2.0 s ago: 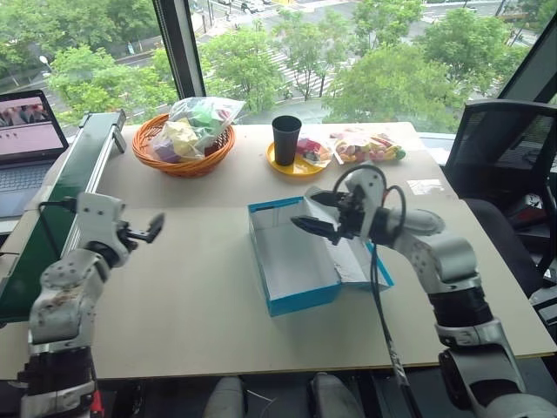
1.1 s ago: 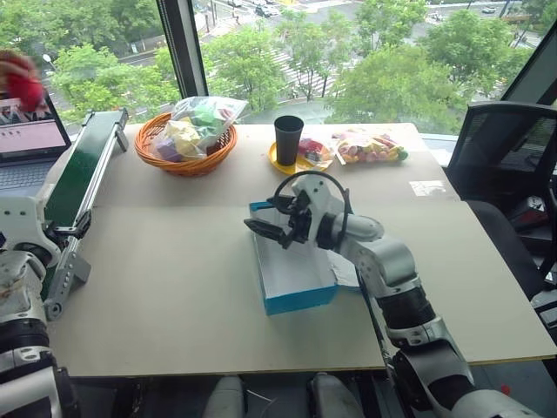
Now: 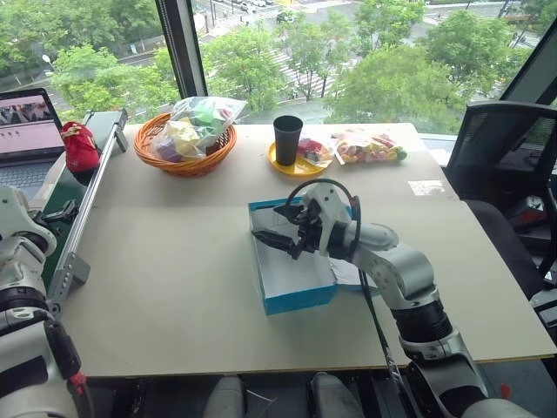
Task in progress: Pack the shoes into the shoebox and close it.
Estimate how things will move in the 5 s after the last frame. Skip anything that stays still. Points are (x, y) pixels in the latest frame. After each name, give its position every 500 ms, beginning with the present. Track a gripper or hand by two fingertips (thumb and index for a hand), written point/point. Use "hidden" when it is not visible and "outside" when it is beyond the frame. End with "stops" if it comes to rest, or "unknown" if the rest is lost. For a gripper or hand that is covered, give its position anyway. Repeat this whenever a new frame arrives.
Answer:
red shoe with cream markings: (81, 148) (66, 175) (50, 203) (40, 220) (181, 158) (271, 144) (303, 146) (326, 148) (319, 146) (311, 172) (306, 245)
left gripper: (74, 202)/(28, 200) (72, 201)/(25, 197) (67, 208)/(24, 204) (51, 223)/(22, 217) (183, 165)/(163, 160) (270, 152)/(254, 147) (300, 157)/(284, 150) (319, 162)/(305, 154) (317, 158)/(301, 151) (278, 217)/(258, 194) (278, 258)/(265, 228)
right gripper: (251, 232)/(272, 209) (254, 232)/(276, 209) (257, 232)/(279, 209) (259, 231)/(281, 209) (301, 166)/(311, 159) (327, 137)/(336, 135) (331, 144)/(338, 139) (317, 154)/(327, 147) (320, 150)/(329, 145) (317, 169)/(322, 163) (309, 239)/(315, 233)

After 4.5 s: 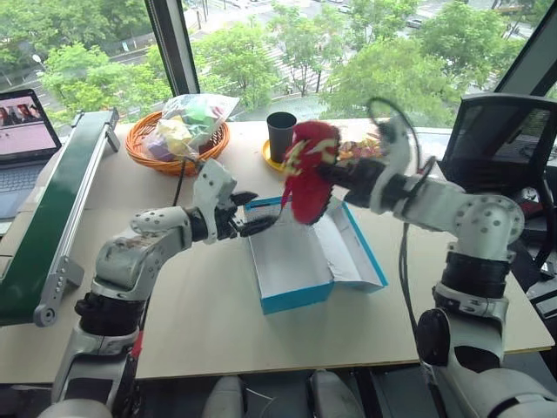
red shoe with cream markings: (311, 172) (306, 245) (319, 238) (305, 247) (298, 249) stops
red shoe with cream markings: hidden hidden hidden hidden (3, 101) (89, 123) (76, 147) (64, 171) (54, 196) (71, 191) (189, 121)
blue shoebox with hinged lid: (313, 251) (315, 249) (326, 240) (318, 247) (312, 250) stops
left gripper: (278, 217)/(258, 194) (278, 258)/(265, 228) (278, 266)/(265, 236) (268, 266)/(254, 235) (167, 211)/(132, 200) (92, 199)/(48, 197) (79, 205)/(34, 202) (66, 211)/(21, 207) (62, 224)/(17, 219) (77, 210)/(43, 204) (186, 143)/(164, 134)
right gripper: (317, 169)/(322, 163) (309, 239)/(315, 233) (311, 239)/(315, 221) (314, 199)/(332, 165) (266, 175)/(293, 155) (245, 225)/(265, 195) (243, 223)/(264, 195) (242, 221)/(264, 194) (243, 222)/(265, 195) (252, 208)/(271, 187) (281, 154)/(290, 150)
human hand: outside outside outside outside (9, 113)/(17, 90) (24, 118)/(36, 91) outside outside outside outside outside

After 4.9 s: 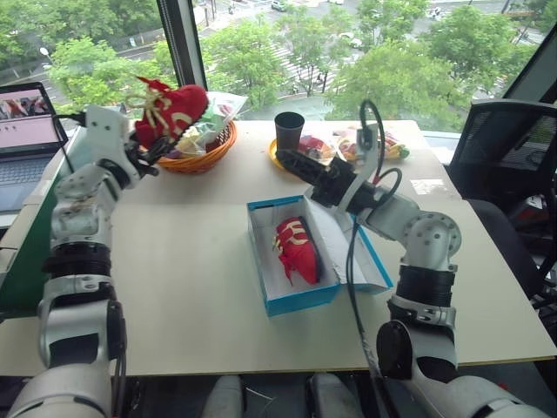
red shoe with cream markings: (171, 118) (262, 134) (306, 139) (314, 141) (316, 140) (305, 154) (286, 196) (283, 220) (280, 245) (279, 260) (279, 260)
left gripper: (169, 139)/(146, 132) (253, 158)/(234, 146) (292, 164)/(275, 150) (299, 167)/(282, 153) (302, 168)/(285, 154) (265, 182)/(243, 157) (235, 213)/(214, 177) (235, 230)/(216, 193) (235, 247)/(218, 209) (238, 259)/(225, 222) (254, 254)/(247, 216)
right gripper: (276, 154)/(285, 151) (301, 154)/(310, 149) (323, 153)/(331, 148) (328, 138)/(337, 134) (327, 134)/(337, 130) (315, 148)/(323, 142) (293, 186)/(299, 178) (286, 208)/(291, 193) (279, 230)/(283, 209) (283, 232)/(300, 214) (317, 263)/(330, 254)

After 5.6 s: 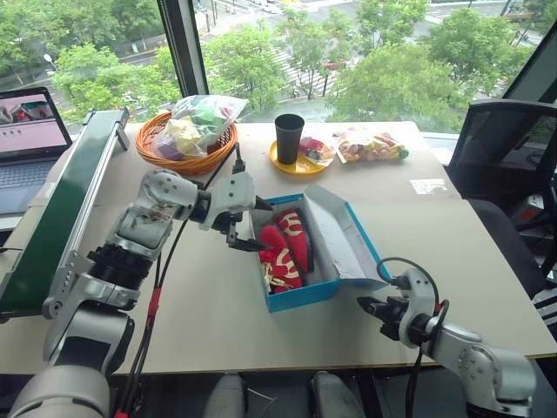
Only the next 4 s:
blue shoebox with hinged lid: (312, 248) (317, 242) (317, 247) (314, 247) (311, 246) (305, 243) (289, 249) (278, 249) (290, 247)
left gripper: (272, 247)/(273, 208) (252, 252)/(253, 213) (216, 256)/(212, 220) (207, 256)/(202, 220) (207, 253)/(202, 218) (206, 257)/(201, 220) (204, 259)/(198, 223) (205, 272)/(195, 236) (215, 265)/(203, 229)
right gripper: (357, 300)/(366, 301) (405, 251)/(411, 247) (382, 241)/(389, 237) (366, 271)/(373, 269) (352, 275)/(359, 273) (336, 244)/(343, 241) (299, 218)/(307, 215) (275, 252)/(280, 242) (306, 192)/(314, 186)

